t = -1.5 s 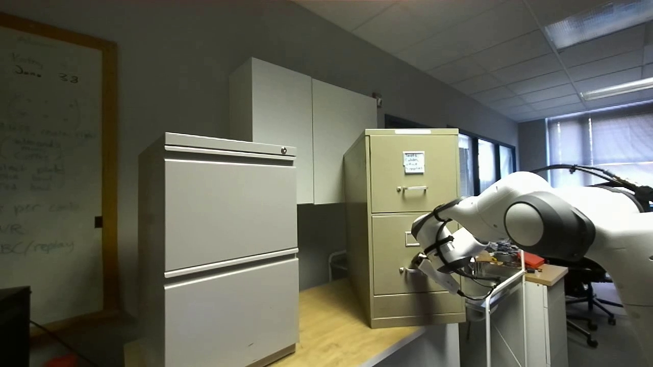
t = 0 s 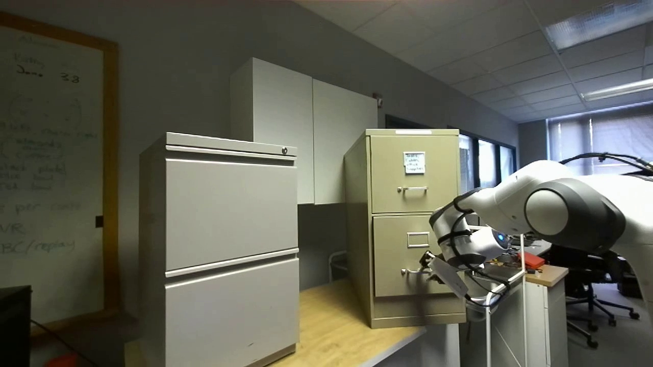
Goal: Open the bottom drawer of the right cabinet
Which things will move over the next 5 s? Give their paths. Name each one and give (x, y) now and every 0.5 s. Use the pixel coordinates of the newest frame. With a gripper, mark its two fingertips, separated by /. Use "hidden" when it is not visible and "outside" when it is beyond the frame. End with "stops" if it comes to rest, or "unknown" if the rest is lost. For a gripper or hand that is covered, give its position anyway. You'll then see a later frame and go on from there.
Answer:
gripper: (426, 278)/(420, 271) (480, 290)/(463, 281) (527, 301)/(505, 300) (536, 278)/(513, 284) (504, 266)/(496, 268) (477, 261)/(477, 261) (455, 255)/(455, 255) (443, 264)/(439, 263) (448, 266)/(433, 261) (441, 270)/(424, 260) (434, 284)/(418, 271)

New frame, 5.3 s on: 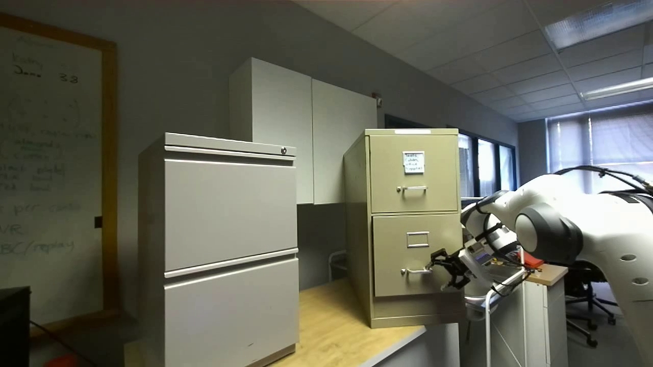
olive-green cabinet drawer with metal handle: (417, 255) (417, 255) (417, 255) (417, 255) (417, 255) (419, 257) (423, 260) (427, 263) (433, 268) (439, 273) (447, 279)
gripper: (442, 288)/(426, 270) (444, 291)/(429, 271) (442, 291)/(426, 272) (435, 279)/(427, 273) (432, 275)/(429, 273) (435, 275)/(431, 273) (441, 279)/(436, 277) (448, 284)/(443, 283) (457, 291)/(453, 290) (467, 298)/(462, 297) (478, 306)/(473, 305)

